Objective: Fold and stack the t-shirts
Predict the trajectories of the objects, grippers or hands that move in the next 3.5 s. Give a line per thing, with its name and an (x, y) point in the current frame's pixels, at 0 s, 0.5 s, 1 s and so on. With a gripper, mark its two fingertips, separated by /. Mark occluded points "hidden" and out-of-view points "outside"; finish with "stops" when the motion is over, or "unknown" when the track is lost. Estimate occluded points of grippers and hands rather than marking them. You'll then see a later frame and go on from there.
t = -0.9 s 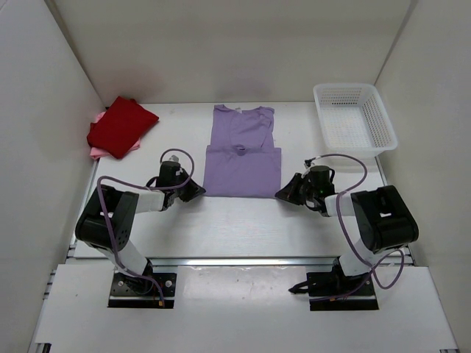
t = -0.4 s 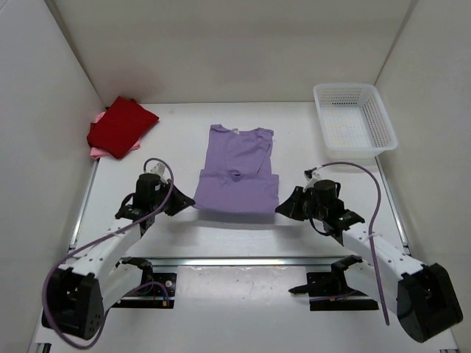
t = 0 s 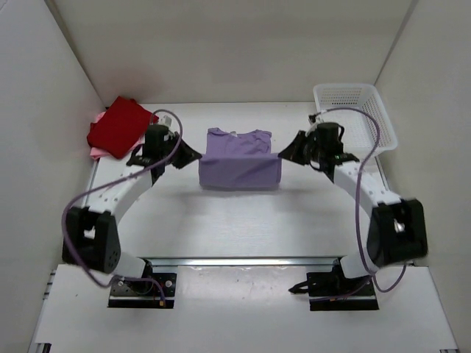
purple t-shirt: (240, 160) (242, 145) (242, 145) (246, 141) (236, 130) (150, 121) (124, 119) (124, 120)
robot's left gripper: (200, 155)/(200, 155) (203, 130)/(204, 129) (188, 145)/(202, 132) (218, 148)/(221, 146) (217, 101)/(217, 100) (115, 141)/(118, 121) (158, 138)/(170, 122) (185, 190)/(203, 181)
robot's right gripper: (280, 154)/(280, 154) (274, 118)/(274, 119) (269, 116)/(278, 119) (264, 143)/(271, 144) (270, 174)/(277, 175) (261, 187)/(267, 188) (252, 201)/(268, 201) (247, 221)/(265, 215)

